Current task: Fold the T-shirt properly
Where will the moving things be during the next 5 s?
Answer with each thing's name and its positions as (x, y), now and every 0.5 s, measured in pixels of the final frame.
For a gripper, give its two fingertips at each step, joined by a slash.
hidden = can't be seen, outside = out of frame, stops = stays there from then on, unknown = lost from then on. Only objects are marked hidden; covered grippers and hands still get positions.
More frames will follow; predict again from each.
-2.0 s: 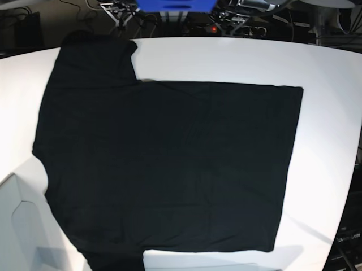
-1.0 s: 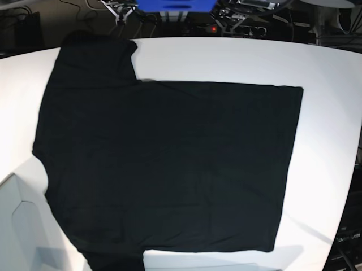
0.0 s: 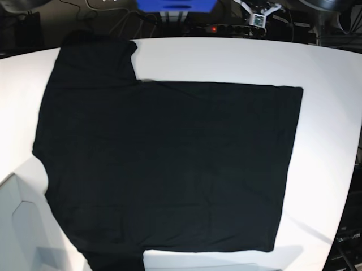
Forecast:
black T-shirt: (157, 157) (157, 157) (157, 157) (157, 157) (157, 157) (157, 157) (159, 155) (159, 155) (159, 154) (158, 153) (160, 148)
robot's left gripper: (247, 22)/(247, 22) (273, 56)/(259, 53) (313, 85)/(295, 89) (308, 90)/(294, 97) (301, 92)/(296, 94) (295, 94)/(295, 94) (298, 87)/(298, 87) (298, 87)/(298, 88) (298, 87)/(298, 87) (298, 88)/(298, 88) (308, 87)/(308, 87)
robot's right gripper: outside (111, 26)/(107, 27) (114, 49)/(97, 50) (111, 53)/(94, 54) (96, 59)/(79, 60) (91, 60)/(75, 61) (83, 76)/(60, 77) (68, 73)/(47, 73) (72, 71)/(58, 72) (58, 66)/(57, 67) (56, 69)/(55, 70)

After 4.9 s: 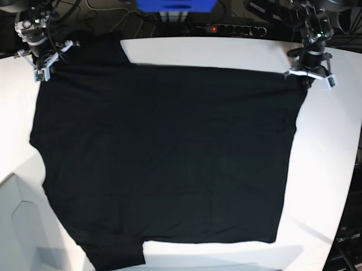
black T-shirt: (158, 149) (164, 145) (164, 145) (164, 145) (164, 144) (164, 143) (162, 148) (161, 163) (163, 169) (165, 173) (164, 175)
robot's left gripper: (305, 87)/(305, 87) (313, 90)/(312, 91) (312, 91)/(312, 91) (311, 91)/(310, 91) (311, 87)/(310, 87) (309, 82)/(309, 82) (319, 86)/(318, 86) (320, 117)/(319, 118) (317, 140)/(317, 141) (313, 149)/(312, 149) (311, 154)/(311, 155)
robot's right gripper: (56, 69)/(55, 69) (55, 82)/(54, 82) (66, 58)/(55, 59) (75, 53)/(59, 55) (75, 58)/(60, 59) (64, 60)/(63, 60) (56, 74)/(54, 75) (56, 114)/(55, 114) (57, 144)/(56, 144) (66, 156)/(65, 156) (66, 158)/(65, 158)

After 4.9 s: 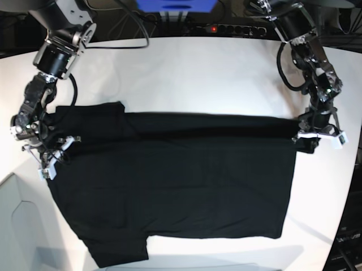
black T-shirt: (165, 174) (164, 175) (164, 175) (164, 175) (163, 175) (160, 173) (161, 181) (164, 187) (161, 178) (162, 158) (166, 136)
robot's left gripper: (311, 150)/(311, 150) (313, 152)/(303, 160) (319, 128)/(308, 138) (301, 131)/(292, 139) (295, 134)/(294, 135) (297, 129)/(296, 130) (307, 158)/(306, 159) (303, 141)/(302, 142) (313, 131)/(312, 132) (317, 119)/(316, 119) (312, 83)/(312, 84)
robot's right gripper: (66, 158)/(65, 158) (71, 158)/(61, 159) (73, 149)/(59, 152) (53, 133)/(39, 134) (50, 124)/(38, 124) (36, 121)/(34, 121) (23, 169)/(21, 169) (20, 160)/(18, 161) (23, 151)/(21, 152) (27, 127)/(26, 128) (38, 88)/(36, 89)

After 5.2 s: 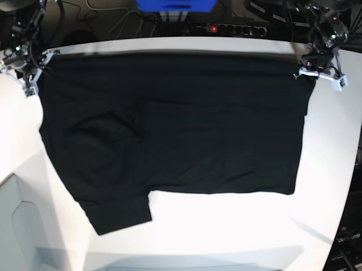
black T-shirt: (166, 129) (167, 122) (167, 119) (167, 119) (167, 119) (167, 119) (167, 119) (167, 118) (168, 115) (168, 108) (167, 94)
robot's left gripper: (312, 80)/(312, 81) (311, 67)/(310, 67) (317, 57)/(307, 63) (340, 110)/(324, 122) (323, 153)/(307, 165) (310, 165)/(295, 175) (301, 174)/(284, 182) (290, 177)/(289, 178) (295, 175)/(294, 175) (309, 162)/(308, 163) (315, 126)/(314, 126)
robot's right gripper: (37, 72)/(35, 73) (40, 66)/(38, 66) (39, 64)/(29, 67) (38, 125)/(24, 126) (84, 183)/(70, 184) (77, 184)/(64, 182) (79, 182)/(66, 179) (73, 179)/(72, 179) (67, 182)/(66, 182) (50, 177)/(49, 177) (47, 142)/(46, 142)

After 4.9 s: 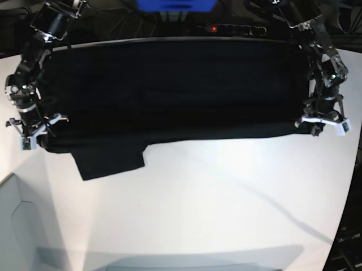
black T-shirt: (167, 95) (166, 89) (166, 89) (166, 89) (166, 89) (167, 88) (168, 87) (169, 86) stops
robot's left gripper: (316, 135)/(315, 136) (309, 110)/(308, 110) (308, 106)/(303, 109) (311, 104)/(302, 110) (311, 102)/(302, 108) (311, 103)/(302, 108) (311, 102)/(302, 108) (314, 103)/(305, 108) (320, 87)/(310, 93) (325, 85)/(316, 91) (313, 104)/(298, 112)
robot's right gripper: (49, 147)/(47, 147) (53, 118)/(52, 118) (50, 121)/(32, 123) (82, 151)/(65, 154) (84, 140)/(69, 142) (73, 137)/(72, 137) (68, 134)/(67, 134) (45, 99)/(44, 100) (51, 83)/(50, 83) (51, 84)/(50, 84) (60, 85)/(59, 85)

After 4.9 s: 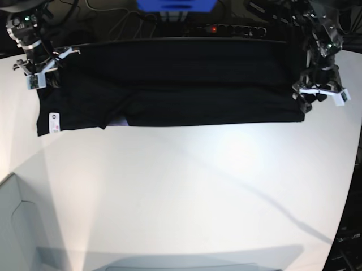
robot's left gripper: (320, 102)/(306, 111) (294, 111)/(289, 113) (312, 106)/(311, 106) (321, 87)/(321, 87) (311, 75)/(311, 75) (312, 77)/(312, 77) (313, 76)/(311, 77) (318, 71)/(306, 78) (323, 79)/(309, 85) (310, 76)/(297, 83) (301, 80)/(300, 81)
robot's right gripper: (61, 86)/(60, 86) (60, 84)/(59, 84) (60, 84)/(59, 85) (59, 87)/(58, 87) (52, 85)/(51, 86) (56, 75)/(55, 75) (59, 70)/(47, 71) (72, 87)/(58, 88) (77, 87)/(63, 88) stops

